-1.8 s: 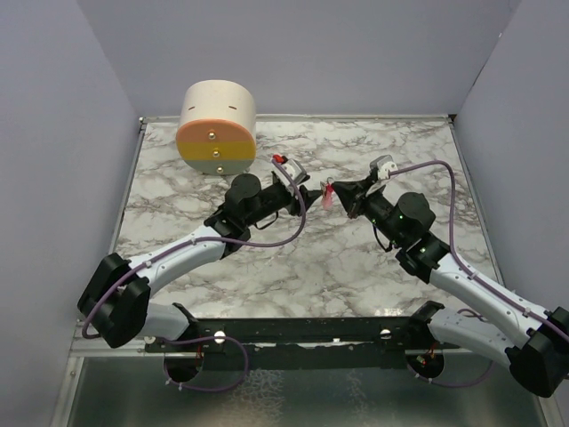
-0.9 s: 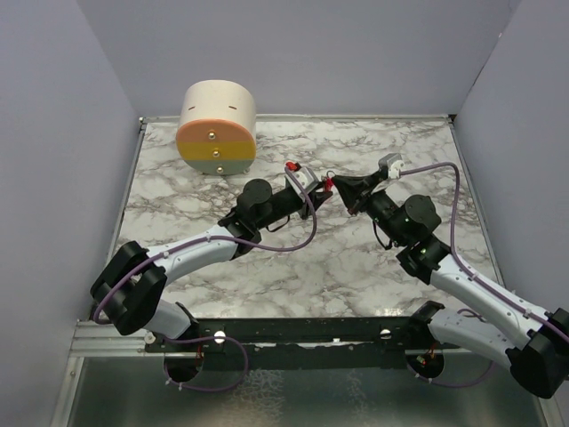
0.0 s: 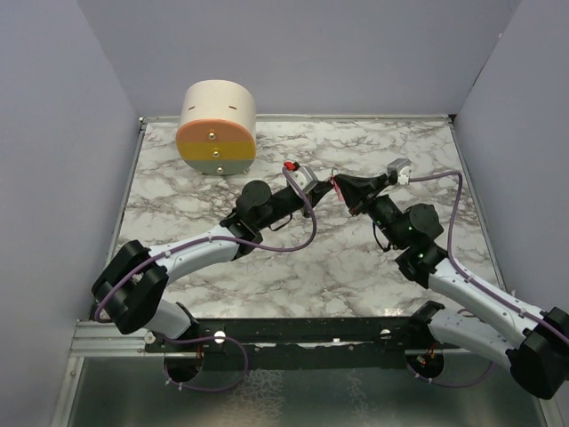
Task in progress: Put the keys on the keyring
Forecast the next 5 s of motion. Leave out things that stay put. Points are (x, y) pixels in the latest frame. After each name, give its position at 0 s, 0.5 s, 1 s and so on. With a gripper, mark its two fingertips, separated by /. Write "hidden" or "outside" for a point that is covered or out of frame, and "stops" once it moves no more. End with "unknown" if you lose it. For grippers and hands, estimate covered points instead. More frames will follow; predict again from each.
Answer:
keyring with keys and pink strap: (336, 186) (336, 184) (333, 181) (333, 186) (333, 190) (332, 194) stops
robot's left gripper: (333, 185)/(333, 185) (338, 190)/(338, 191) (333, 188)/(342, 200) (305, 177)/(314, 184) (317, 175)/(322, 181) (322, 180)/(325, 186) (326, 182)/(330, 187) (329, 182)/(332, 187) (332, 181)/(333, 182) stops

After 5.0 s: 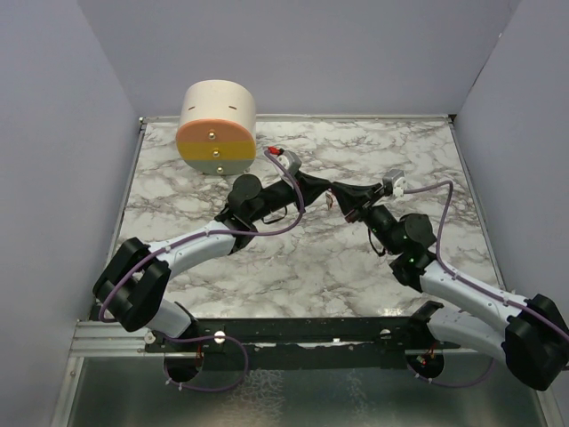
keyring with keys and pink strap: (330, 196) (326, 193) (326, 193) (324, 187) (318, 188) (317, 189) (319, 191) (321, 193) (323, 196) (317, 206) (317, 209)
robot's left gripper: (330, 182)/(330, 182) (326, 180)/(327, 181) (326, 180)/(326, 181) (317, 177)/(318, 178) (317, 173)/(317, 173) (318, 180)/(318, 180) (321, 184)/(322, 184) (318, 195)/(318, 195) (315, 197)/(315, 197) (313, 205)/(313, 205) (315, 203)/(315, 203)
robot's right gripper: (330, 184)/(332, 183) (326, 182)/(327, 181) (324, 180)/(332, 176) (332, 185)/(349, 177) (322, 195)/(344, 182) (315, 196)/(336, 180) (310, 198)/(330, 181) (312, 198)/(332, 182) (318, 199)/(338, 185) (321, 196)/(343, 182) (328, 192)/(351, 180)

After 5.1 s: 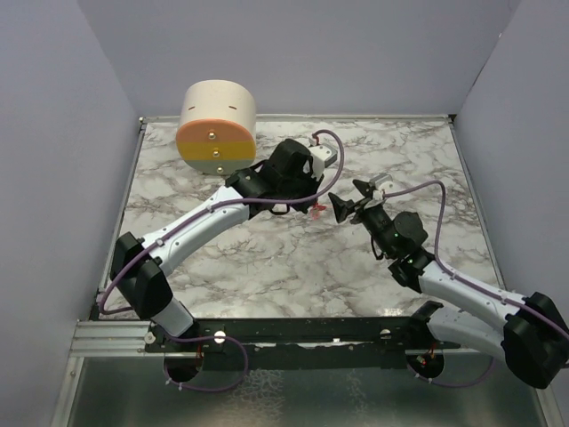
keyring with keys and pink strap: (317, 209) (318, 200) (320, 201) (323, 204) (326, 209) (327, 207) (331, 200) (329, 199) (324, 199) (323, 205) (321, 214)
robot's left gripper: (315, 202)/(316, 202) (323, 186)/(323, 187) (320, 190)/(320, 190) (324, 194)/(325, 194) (327, 197)/(328, 197) (327, 197)/(328, 197) (327, 199)/(327, 199) (326, 201)/(326, 202) (319, 196)/(319, 196) (314, 197)/(314, 197) (313, 211)/(313, 211)
robot's right gripper: (330, 192)/(353, 179) (334, 194)/(342, 188) (323, 204)/(331, 196) (322, 205)/(330, 198) (325, 202)/(329, 199) (330, 198)/(332, 197) (333, 197)/(334, 196) (333, 197)/(341, 192) (338, 193)/(354, 184) (329, 202)/(344, 191) (323, 214)/(332, 203)

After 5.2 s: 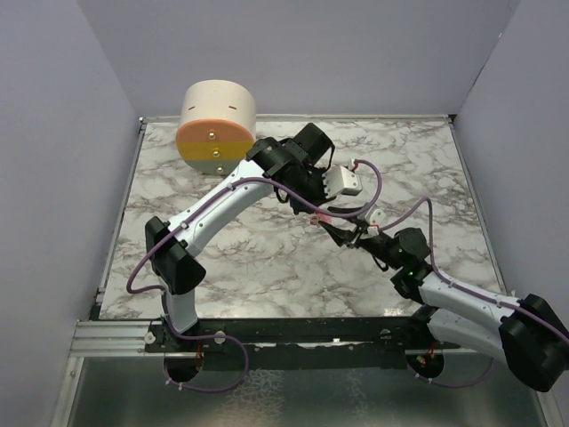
keyring with keys and pink strap: (320, 219) (320, 222) (319, 225) (319, 227) (320, 225) (324, 225) (326, 218) (326, 211) stops
robot's left gripper: (313, 212)/(313, 213) (313, 217)/(314, 217) (314, 219)/(314, 219) (314, 219)/(314, 220) (314, 216)/(314, 218) (319, 199)/(320, 206) (301, 174)/(309, 186) (303, 184)/(312, 195) (299, 172)/(312, 190) (306, 181)/(317, 202) (314, 191)/(319, 203)
robot's right gripper: (320, 219)/(328, 207) (319, 219)/(324, 210) (319, 215)/(322, 209) (317, 214)/(319, 212) (317, 212)/(318, 211) (319, 211)/(319, 209) (323, 204)/(324, 203) (325, 197)/(326, 195) stops

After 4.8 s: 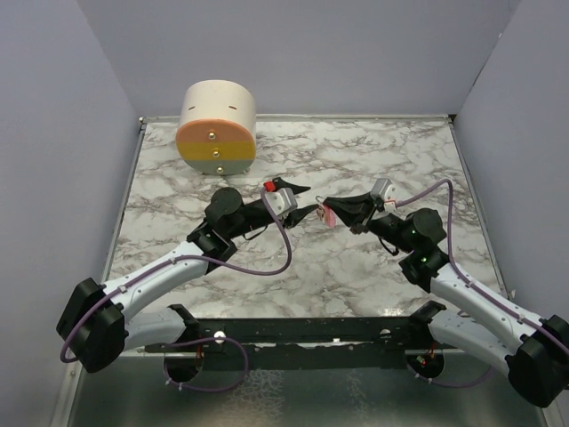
keyring with keys and pink strap: (325, 213) (325, 213) (325, 213) (324, 212) (326, 208) (320, 195) (320, 199) (321, 204) (324, 206) (327, 204) (328, 200)
robot's left gripper: (312, 189)/(319, 205) (316, 193)/(319, 199) (319, 199)/(320, 202) (318, 199)/(318, 199) (319, 198)/(319, 198) (313, 188)/(313, 188) (311, 187)/(312, 188) (317, 202)/(317, 202) (322, 206)/(322, 206) (319, 211)/(319, 211) (317, 216)/(317, 216)
robot's right gripper: (326, 199)/(327, 197) (325, 200)/(326, 198) (324, 201)/(325, 199) (323, 201)/(324, 199) (324, 198)/(328, 191) (331, 195)/(341, 182) (320, 206)/(338, 186) (314, 212)/(331, 189) (314, 212)/(332, 190) (319, 207)/(340, 188) (319, 207)/(341, 189)

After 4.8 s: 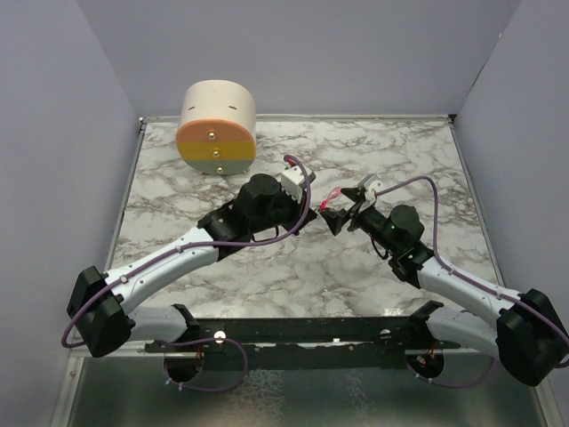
keyring with keys and pink strap: (328, 200) (329, 200) (330, 198) (332, 197) (319, 219) (323, 222) (325, 213) (326, 204) (330, 194) (331, 194) (325, 209)
robot's left gripper: (317, 215)/(317, 215) (318, 215)/(318, 215) (321, 211)/(321, 211) (320, 214)/(320, 214) (318, 219)/(319, 219) (317, 222)/(318, 222) (321, 214)/(321, 214) (325, 201)/(325, 202) (327, 193)/(328, 193) (327, 192)/(327, 192) (322, 211)/(322, 211)
robot's right gripper: (320, 207)/(342, 188) (320, 207)/(342, 188) (322, 204)/(345, 186) (325, 202)/(349, 186) (325, 202)/(350, 185) (326, 200)/(350, 184) (330, 198)/(355, 182) (330, 201)/(356, 187) stops

